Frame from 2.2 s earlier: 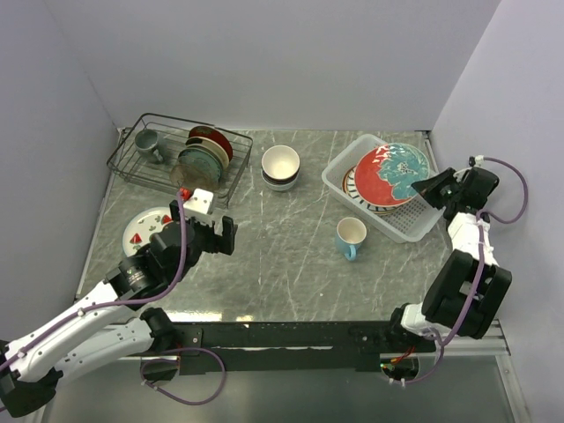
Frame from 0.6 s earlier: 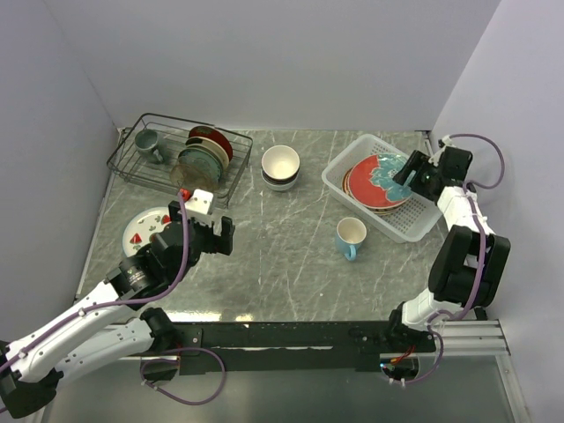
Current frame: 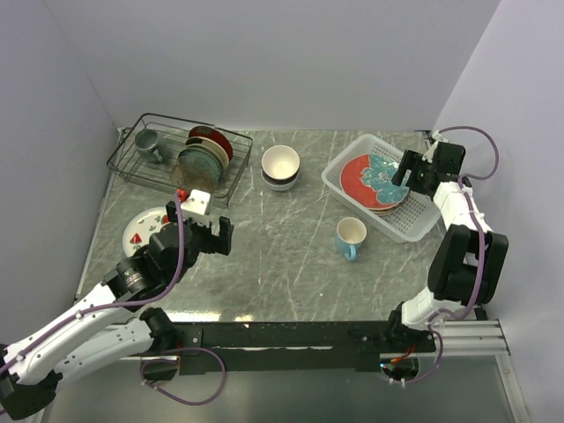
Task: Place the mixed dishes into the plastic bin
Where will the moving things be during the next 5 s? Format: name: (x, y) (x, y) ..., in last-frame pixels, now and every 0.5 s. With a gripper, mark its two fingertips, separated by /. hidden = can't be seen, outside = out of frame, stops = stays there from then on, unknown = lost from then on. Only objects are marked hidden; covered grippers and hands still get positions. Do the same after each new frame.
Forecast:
white watermelon-pattern plate: (156, 237) (156, 237) (156, 237) (156, 237) (156, 237) (156, 237) (156, 237) (156, 237) (156, 237) (157, 238) (167, 240)
robot's left gripper: (200, 215)/(232, 225) (197, 215)/(230, 224) (197, 216)/(230, 225) (198, 217)/(231, 225) (198, 218)/(231, 225) (196, 224)/(226, 222) (192, 242)/(218, 231) (186, 237)/(208, 230) (186, 237)/(202, 233) (187, 239)/(198, 237) (196, 239)/(200, 239)
robot's right gripper: (393, 180)/(417, 187) (391, 175)/(419, 173) (384, 194)/(412, 187) (382, 198)/(409, 189) stops

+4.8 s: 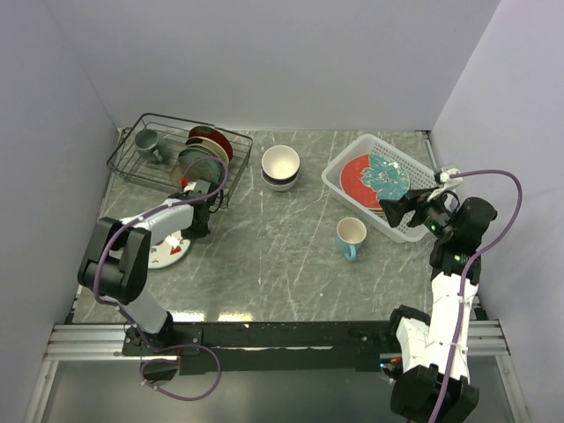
white watermelon-pattern plate: (159, 239) (184, 243) (183, 245) (192, 247) (220, 251) (242, 243) (271, 234) (297, 228) (306, 225) (309, 224) (319, 219)
robot's left gripper: (190, 238)/(194, 238) (215, 244)/(220, 244) (213, 245)/(217, 245) (218, 248)/(218, 248) (245, 252)/(245, 252) (267, 255)/(267, 255) (293, 256)/(293, 256) (317, 255)/(317, 255) (326, 255)/(326, 255) (333, 257)/(333, 257) (336, 249)/(349, 275)
robot's right gripper: (381, 199)/(407, 190) (381, 199)/(408, 191) (381, 199)/(408, 191) (381, 199)/(408, 191) (379, 201)/(405, 191) (357, 211)/(375, 198) (339, 216)/(351, 205) (329, 217)/(339, 211) (319, 220)/(327, 219) (323, 217)/(324, 217) (336, 211)/(337, 211)

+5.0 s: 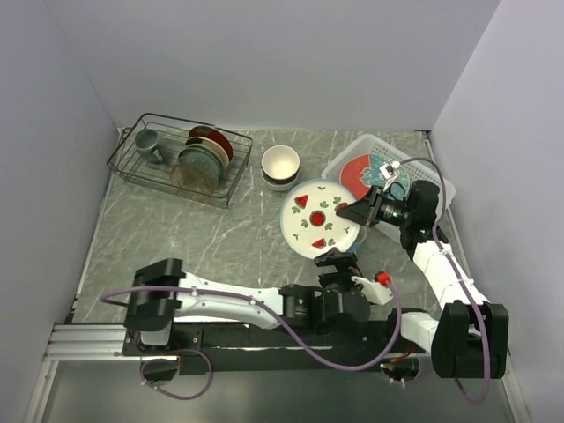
white watermelon-pattern plate: (320, 219) (341, 214) (363, 207) (377, 200) (388, 187) (386, 182) (384, 176) (382, 175) (381, 178) (378, 179) (374, 181)
robot's left gripper: (336, 248)/(350, 275) (303, 218)/(329, 245) (234, 203)/(263, 217) (224, 209)/(254, 223) (222, 209)/(252, 223) (221, 209)/(251, 223) (220, 210)/(250, 224) stops
robot's right gripper: (337, 210)/(339, 210) (360, 205)/(361, 205) (386, 201)/(388, 201) (394, 200)/(395, 200) (408, 183)/(410, 184) (413, 177)/(415, 178) (401, 169)/(403, 171) (392, 169)/(402, 177) (387, 170)/(410, 180) (390, 173)/(417, 177) (390, 171)/(420, 170)

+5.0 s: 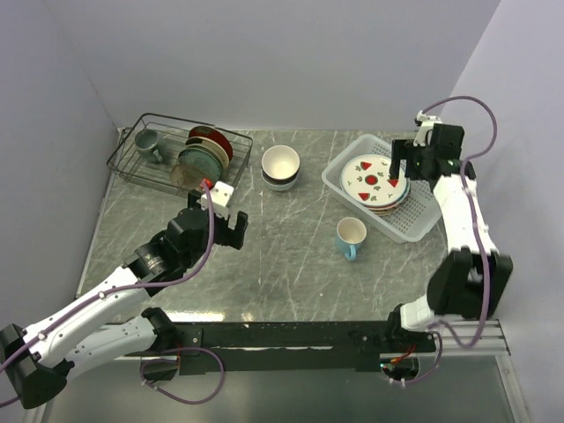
robot's left gripper: (216, 208)/(246, 222) (217, 211)/(248, 223) (230, 222)/(258, 226) (251, 192)/(277, 189) (266, 176)/(290, 168) (253, 173)/(277, 164) (251, 170)/(267, 165) (253, 168)/(266, 165) (258, 165)/(267, 164) (259, 167)/(266, 166) (265, 164)/(265, 164)
robot's right gripper: (391, 171)/(420, 170) (386, 190)/(417, 183) (384, 199)/(413, 193) stops

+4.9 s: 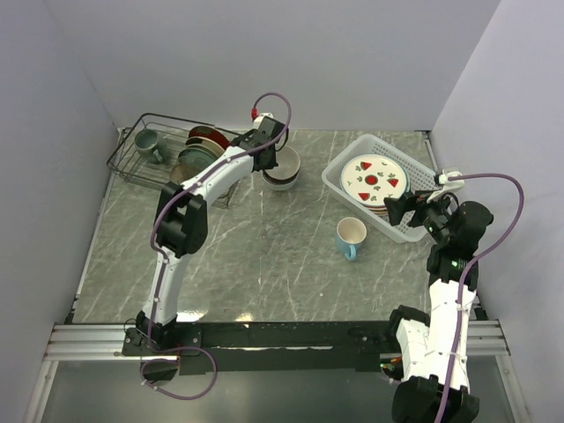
bowl with cream interior: (280, 164) (280, 164) (280, 164) (284, 180) (300, 215) (325, 231) (352, 228) (363, 229) (364, 231) (380, 215) (401, 204)
robot's left gripper: (264, 166)/(265, 166) (265, 162)/(265, 162) (263, 163)/(263, 163) (261, 177)/(261, 177) (280, 214)/(280, 214) (305, 228)/(305, 228) (331, 225)/(331, 225) (342, 226)/(342, 226) (307, 222)/(338, 231) (243, 186)/(273, 198) (233, 203)/(262, 218)
robot's right gripper: (386, 197)/(415, 191) (386, 197)/(415, 191) (386, 198)/(415, 191) (383, 200)/(412, 191) (374, 215)/(399, 201) (370, 230)/(394, 211) (358, 232)/(380, 214) (376, 218)/(376, 218) (375, 220)/(376, 220) (393, 208)/(395, 208) (417, 201)/(418, 201)

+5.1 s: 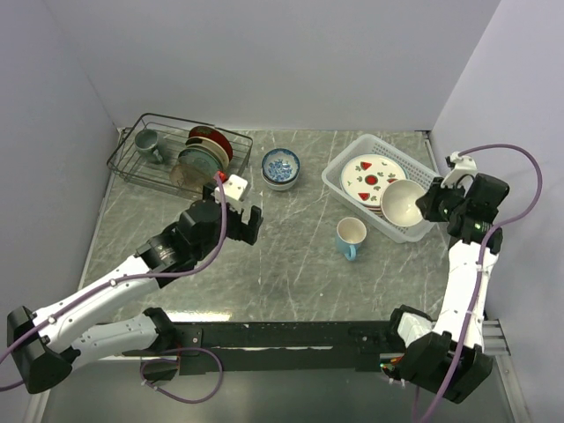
bowl with cream interior: (404, 203) (415, 203) (415, 193) (392, 169) (388, 174) stops
robot's left gripper: (232, 202)/(262, 217) (229, 200)/(259, 216) (228, 200)/(258, 215) (225, 199)/(255, 213) (222, 198)/(253, 212) (222, 198)/(252, 211) (221, 197)/(251, 210) (235, 205)/(263, 217) (259, 211)/(284, 211) (268, 188)/(293, 180) (257, 176)/(277, 169)
robot's right gripper: (419, 201)/(420, 201) (432, 205)/(433, 205) (429, 195)/(431, 196) (404, 169)/(406, 169) (400, 176)/(401, 176) (395, 176)/(403, 177) (392, 169)/(418, 171) (386, 195)/(410, 191) stops

